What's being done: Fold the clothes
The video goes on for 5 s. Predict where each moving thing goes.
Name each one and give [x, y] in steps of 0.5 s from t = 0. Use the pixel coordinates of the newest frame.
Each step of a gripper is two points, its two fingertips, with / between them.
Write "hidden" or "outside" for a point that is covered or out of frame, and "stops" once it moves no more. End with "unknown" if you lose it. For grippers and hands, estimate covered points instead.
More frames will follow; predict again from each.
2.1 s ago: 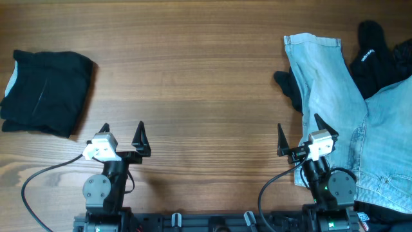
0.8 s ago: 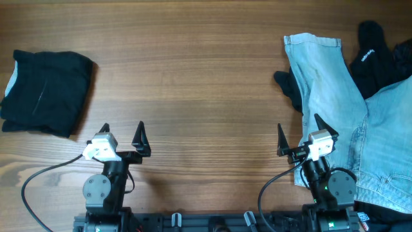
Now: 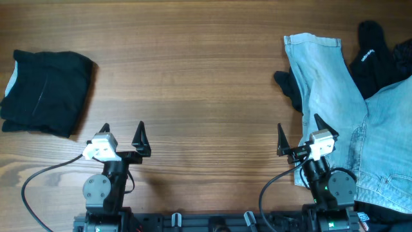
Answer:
light blue denim shorts: [353, 132] [353, 132] [352, 131] [338, 118] [255, 94] [251, 95] [201, 103] [162, 110] [177, 97] [196, 83] [199, 84]
robot's left gripper: [108, 124]/[141, 122] [102, 107]/[136, 104] [112, 96]/[143, 89] [112, 96]/[143, 89] [119, 95]/[149, 89] [179, 113]/[198, 103] [109, 121]/[109, 121] [106, 130]/[106, 130] [104, 126]/[104, 126] [122, 71]/[123, 71] [136, 120]/[155, 105]
robot's right gripper: [279, 124]/[314, 115] [293, 107]/[329, 106] [302, 109]/[326, 112] [308, 70]/[308, 70] [212, 67]/[241, 62] [272, 83]/[305, 88] [237, 63]/[263, 60] [166, 77]/[186, 73] [172, 77]/[172, 77] [238, 63]/[253, 70] [288, 88]/[319, 100]

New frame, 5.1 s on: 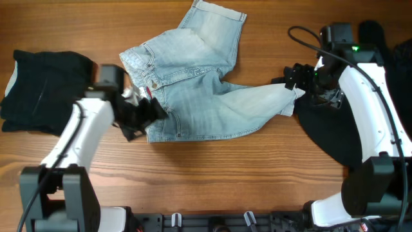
light blue denim shorts: [200, 84] [196, 88] [191, 93] [208, 86] [206, 86] [186, 93] [183, 94] [183, 95] [186, 99] [191, 102] [192, 97]
robot's left gripper: [146, 131]/[166, 116] [154, 137]/[154, 137] [138, 150]/[138, 149] [121, 125]/[121, 124] [119, 108]/[120, 108] [114, 122]/[120, 109] [101, 129]/[121, 104] [150, 92]/[162, 92] [139, 111]/[152, 105] [129, 134]/[156, 117] [135, 150]/[158, 132]
robot's right gripper: [290, 87]/[320, 101] [291, 90]/[321, 104] [274, 119]/[292, 130] [303, 72]/[304, 72] [286, 39]/[287, 39] [218, 42]/[240, 36] [240, 74]/[251, 72] [229, 69]/[238, 67] [195, 97]/[204, 93] [196, 84]/[211, 83] [233, 52]/[251, 54]

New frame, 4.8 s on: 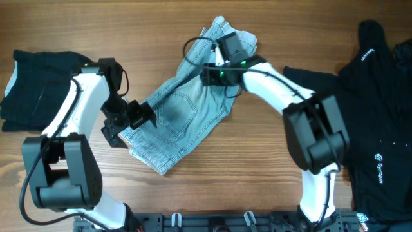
light blue denim shorts: [189, 101] [196, 93] [170, 71] [171, 70] [174, 70] [187, 76] [198, 86] [200, 87] [175, 83] [166, 88] [189, 85]
robot's left gripper: [129, 146]/[156, 127] [144, 128]/[145, 128] [99, 117]/[124, 97] [120, 118]/[121, 117] [124, 119]/[124, 119] [133, 128]/[133, 128] [129, 141]/[141, 127] [135, 129]/[149, 113] [117, 91]/[118, 91] [110, 88]/[110, 87] [172, 66]/[173, 66]
robot's right gripper: [202, 76]/[219, 76] [256, 49]/[275, 52] [251, 47]/[270, 49] [234, 49]/[250, 49] [229, 50]/[239, 51] [261, 68]/[261, 68] [275, 69]/[280, 72] [260, 58]/[270, 57] [192, 109]/[192, 109] [226, 63]/[227, 63] [235, 93]/[235, 93]

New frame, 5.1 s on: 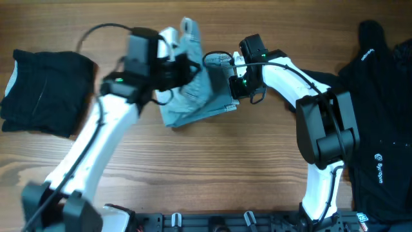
light blue denim shorts: [195, 84] [207, 88] [208, 91] [86, 95] [33, 97] stops
robot's left gripper: [197, 67]/[198, 67] [150, 63]/[171, 50] [177, 76]/[178, 76] outside outside [3, 124]/[10, 97] outside/[7, 59] [138, 111]/[168, 104] [113, 120]/[148, 117] [110, 128]/[146, 126] [111, 128]/[146, 126]
robot's right gripper: [235, 95]/[235, 95] [262, 51]/[274, 50] [258, 59]/[269, 58] [258, 59]/[269, 58] [258, 60]/[270, 60] [259, 63]/[270, 63] [249, 61]/[278, 60] [269, 81]/[298, 86] [294, 101]/[329, 101] [286, 111]/[319, 114] [293, 119]/[331, 113]

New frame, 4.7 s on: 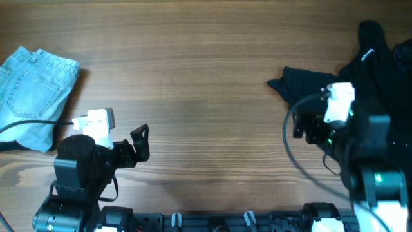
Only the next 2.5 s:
robot's right gripper: [294, 110]/[329, 108] [295, 117]/[333, 112] [292, 120]/[329, 116] stops

